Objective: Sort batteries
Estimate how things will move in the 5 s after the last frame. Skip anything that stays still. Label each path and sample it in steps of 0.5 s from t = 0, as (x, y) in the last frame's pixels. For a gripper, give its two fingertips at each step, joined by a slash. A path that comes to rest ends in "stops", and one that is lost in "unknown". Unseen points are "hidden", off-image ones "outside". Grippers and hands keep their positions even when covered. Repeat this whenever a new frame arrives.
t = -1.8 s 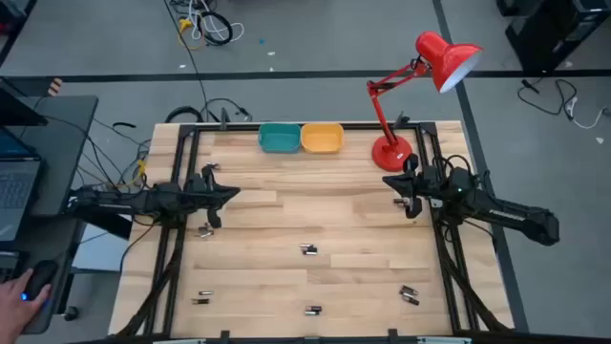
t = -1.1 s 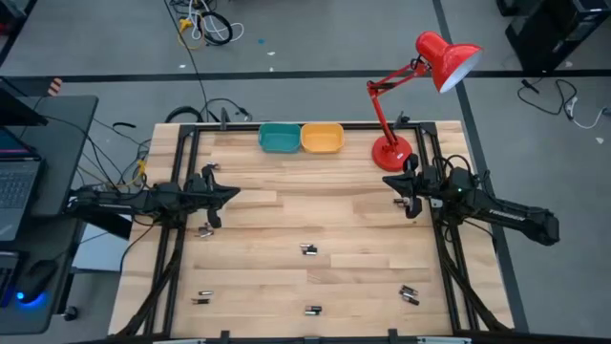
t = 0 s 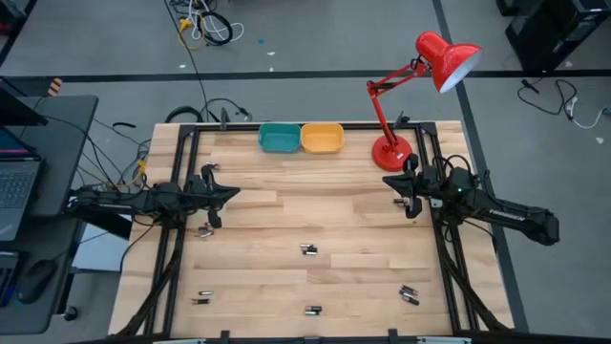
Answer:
robot's left gripper: (240, 191)/(240, 191) (237, 185)/(237, 185) (235, 177)/(235, 178) (240, 181)/(241, 181) (248, 184)/(249, 185) (247, 174)/(249, 179) (238, 170)/(244, 177) (219, 161)/(229, 164) (209, 169)/(222, 171) stops
robot's right gripper: (383, 179)/(383, 179) (387, 176)/(387, 176) (382, 167)/(383, 166) (378, 163)/(379, 158) (367, 155)/(371, 148) (354, 150)/(358, 144) (333, 167)/(336, 159) (330, 175)/(334, 168) (327, 181)/(331, 173) (328, 181)/(332, 172) (330, 178)/(333, 168)

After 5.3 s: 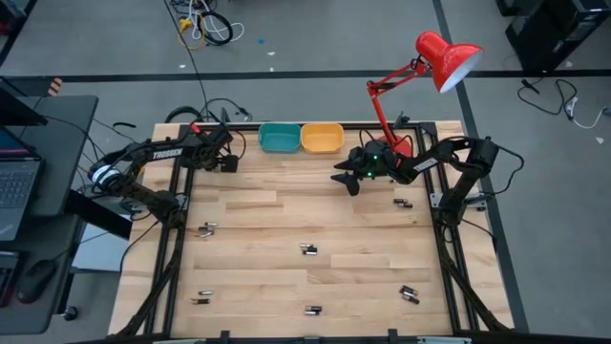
robot's left gripper: (208, 169)/(223, 171) (211, 171)/(225, 174) (213, 173)/(227, 177) (213, 173)/(227, 176) (217, 169)/(229, 173) (241, 142)/(253, 147) (263, 129)/(273, 136) (269, 132)/(279, 141) (253, 137)/(260, 149) (223, 156)/(228, 170) (210, 156)/(214, 169)

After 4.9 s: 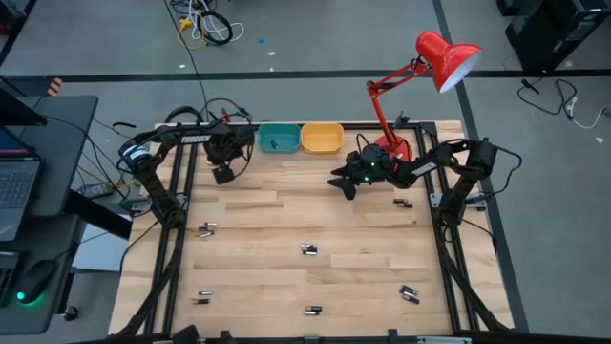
robot's left gripper: (210, 156)/(215, 170) (210, 154)/(213, 166) (212, 156)/(216, 166) (210, 159)/(215, 168) (210, 163)/(214, 172) (214, 169)/(214, 170) (218, 166)/(219, 168) (252, 150)/(253, 151) (291, 143)/(292, 146) (308, 139)/(309, 142) (299, 139)/(302, 146)
robot's right gripper: (327, 183)/(331, 174) (326, 189)/(328, 181) (325, 192)/(328, 183) (324, 195)/(327, 186) (324, 196)/(327, 187) (324, 197)/(326, 187) (324, 196)/(326, 187) (323, 196)/(326, 187) (329, 202)/(333, 194) (330, 205)/(333, 196) (330, 207)/(332, 198)

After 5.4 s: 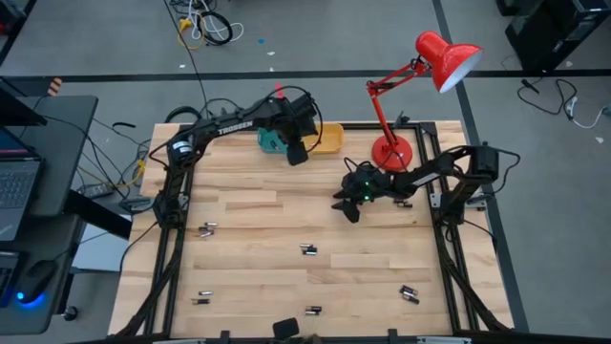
robot's left gripper: (297, 144)/(299, 151) (295, 171)/(296, 178) (284, 171)/(285, 179) (271, 178)/(272, 185) stops
robot's right gripper: (332, 209)/(334, 201) (355, 201)/(357, 191) (377, 192)/(381, 182) (384, 188)/(385, 177) (390, 186)/(391, 176) (396, 188)/(396, 180) (382, 180)/(382, 179) (392, 182)/(392, 178) (395, 188)/(396, 183) (395, 186)/(395, 185) (370, 174)/(370, 173)

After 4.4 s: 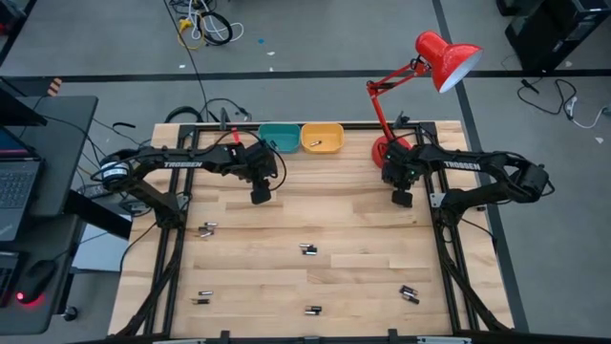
robot's left gripper: (269, 176)/(270, 184) (269, 176)/(270, 184) (274, 173)/(275, 181) (270, 176)/(271, 183) (269, 176)/(271, 184) (244, 192)/(247, 199) (222, 207)/(225, 215) (213, 220)/(215, 227) (213, 219)/(215, 226) (215, 219)/(217, 224) (221, 214)/(222, 216)
robot's right gripper: (395, 186)/(395, 186) (376, 177)/(376, 176) (350, 161)/(350, 160) (327, 137)/(328, 135) (326, 133)/(329, 127) (311, 155)/(314, 149) (303, 176)/(305, 169) (307, 185)/(309, 178) stops

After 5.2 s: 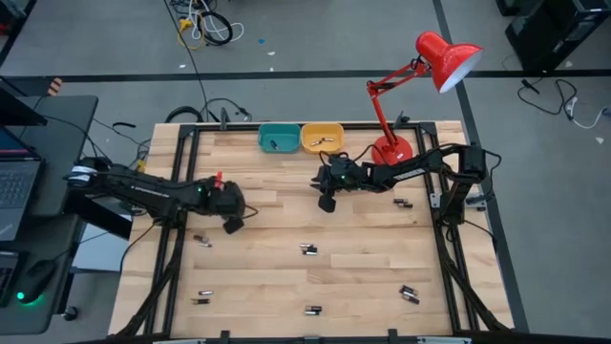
silver battery: hidden hidden hidden hidden (302, 161) (315, 141) (322, 132) (318, 138) (314, 144) stops
robot's left gripper: (234, 201)/(235, 203) (275, 168)/(276, 170) (299, 158)/(301, 160) (304, 158)/(305, 160) (305, 159)/(306, 161) (300, 153)/(306, 161) (301, 174)/(306, 183) (274, 190)/(278, 200) (220, 234)/(221, 244) (204, 246)/(205, 257) (198, 245)/(199, 255)
robot's right gripper: (311, 186)/(312, 182) (310, 187)/(311, 184) (303, 177)/(305, 168) (298, 170)/(300, 162) (301, 162)/(301, 161) (313, 139)/(314, 138) (322, 130)/(325, 127) (320, 150)/(326, 141) (321, 167)/(327, 157) stops

